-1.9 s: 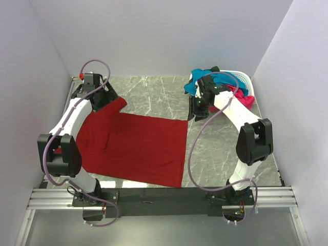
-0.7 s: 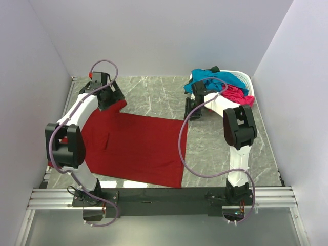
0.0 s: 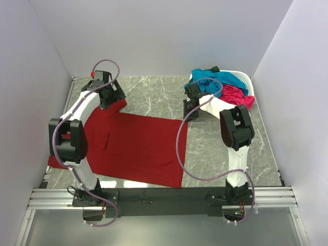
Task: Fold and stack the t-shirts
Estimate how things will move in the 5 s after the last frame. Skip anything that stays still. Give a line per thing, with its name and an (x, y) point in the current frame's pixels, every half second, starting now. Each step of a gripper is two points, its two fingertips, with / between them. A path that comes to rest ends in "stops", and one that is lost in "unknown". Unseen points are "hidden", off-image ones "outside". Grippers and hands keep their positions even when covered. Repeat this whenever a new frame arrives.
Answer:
dark red t-shirt: (125, 145) (125, 145) (124, 146) (124, 146) (124, 146) (123, 147) (122, 148) (121, 150) (121, 153) stops
robot's left gripper: (111, 106)/(124, 99) (113, 95)/(125, 90) (116, 99)/(126, 95) (120, 103)/(128, 102) (122, 102)/(122, 102) (111, 104)/(111, 104) (104, 110)/(104, 110) (94, 119)/(94, 119) (89, 129)/(89, 129) (89, 134)/(89, 134) (82, 141)/(92, 133)
robot's right gripper: (184, 121)/(187, 121) (185, 125)/(185, 125) (184, 128)/(184, 128) (183, 128)/(183, 128) (183, 128)/(183, 128) (182, 132)/(182, 132) (183, 131)/(183, 131) (183, 140)/(183, 140) (182, 149)/(182, 149) (182, 155)/(182, 155) (182, 156)/(188, 154)

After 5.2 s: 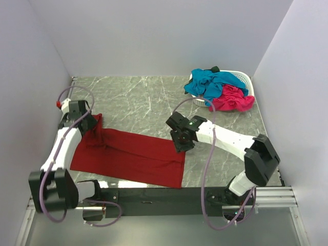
robot's left gripper: (81, 131)/(91, 123) (88, 117)/(98, 111) (94, 118)/(103, 113) (97, 118)/(97, 118) (78, 126)/(78, 126) (66, 137)/(66, 137) (56, 148)/(70, 136) (93, 139)/(101, 134) (96, 150)/(103, 145) (89, 155)/(93, 148) (86, 150)/(89, 145)
robot's right gripper: (178, 152)/(184, 150) (169, 147)/(174, 146) (168, 149)/(173, 147) (168, 149)/(173, 147) (167, 149)/(172, 148) (164, 146)/(169, 144) (162, 142)/(166, 140) (163, 142)/(167, 140) (166, 140)/(171, 139) stops

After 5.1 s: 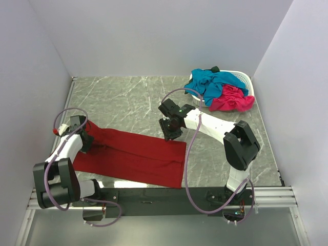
dark red t-shirt: (120, 154) (120, 154) (120, 154) (120, 154) (120, 154) (120, 154) (120, 154) (121, 153) (144, 144) (150, 142) (150, 142)
robot's left gripper: (86, 150)/(89, 144) (87, 145)/(87, 145) (91, 146)/(91, 146) (93, 156)/(99, 148) (89, 140)/(98, 129) (90, 139)/(101, 129) (90, 139)/(101, 129) (91, 138)/(102, 129) (117, 135)/(129, 127) (108, 123)/(121, 114) (99, 148)/(110, 136)
robot's right gripper: (166, 140)/(171, 139) (166, 140)/(171, 139) (166, 141)/(171, 139) (166, 141)/(171, 139) (173, 144)/(178, 143) (182, 143)/(188, 143) (181, 147)/(187, 147) (185, 144)/(185, 144) (209, 123)/(209, 123) (204, 114)/(209, 114) (158, 126)/(163, 124)

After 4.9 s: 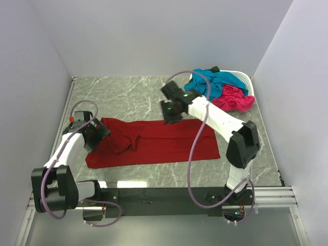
robot's left gripper: (98, 147)/(110, 136) (103, 152)/(112, 141) (103, 151)/(112, 140) (105, 151)/(114, 141) (106, 151)/(116, 142) (107, 151)/(116, 142) (107, 151)/(116, 143) (112, 151)/(118, 146) (116, 151)/(116, 150) (114, 149)/(114, 149) (113, 154)/(113, 154)
robot's right gripper: (165, 124)/(170, 123) (137, 144)/(142, 142) (134, 144)/(139, 143) (132, 146)/(138, 145) (132, 148)/(137, 146) (136, 148)/(140, 147) (140, 148)/(140, 148) (140, 143)/(140, 143) (140, 140)/(140, 140) (142, 142)/(142, 142) (142, 143)/(142, 143)

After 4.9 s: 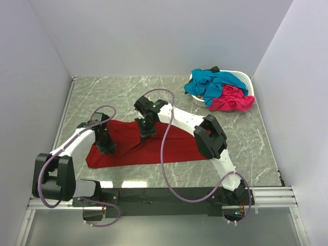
dark red t-shirt: (150, 142) (150, 143) (150, 143) (150, 143) (151, 142) (150, 139) (146, 137) (143, 137) (143, 136) (140, 134) (134, 130)
robot's left gripper: (113, 153)/(114, 153) (110, 155)/(111, 155) (102, 152)/(110, 149) (109, 140)/(121, 135) (113, 144)/(125, 137) (110, 135)/(123, 130) (110, 119)/(122, 116) (108, 113)/(121, 108) (111, 129)/(124, 123) (108, 121)/(121, 115) (107, 110)/(120, 105)
robot's right gripper: (142, 142)/(142, 142) (143, 148)/(143, 148) (142, 153)/(145, 152) (166, 132)/(170, 131) (187, 131)/(191, 131) (185, 136)/(189, 136) (170, 150)/(175, 149) (169, 147)/(174, 145) (177, 145)/(182, 144) (171, 154)/(175, 152) (154, 153)/(158, 152)

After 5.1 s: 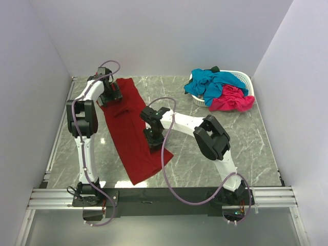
robot's left gripper: (108, 107)/(120, 102) (110, 100)/(122, 95) (105, 110)/(119, 103) (109, 145)/(123, 136) (107, 149)/(121, 139) (106, 151)/(120, 141) (106, 153)/(120, 143) (118, 163)/(130, 155) (127, 173)/(138, 167) (126, 177)/(135, 172) (129, 178)/(131, 176)
robot's right gripper: (151, 152)/(155, 151) (146, 155)/(150, 154) (152, 149)/(157, 146) (168, 160)/(173, 158) (162, 159)/(168, 157) (161, 163)/(167, 162) (163, 164)/(163, 164) (172, 154)/(172, 154) (169, 154)/(169, 154) (166, 156)/(166, 156) (166, 156)/(166, 156)

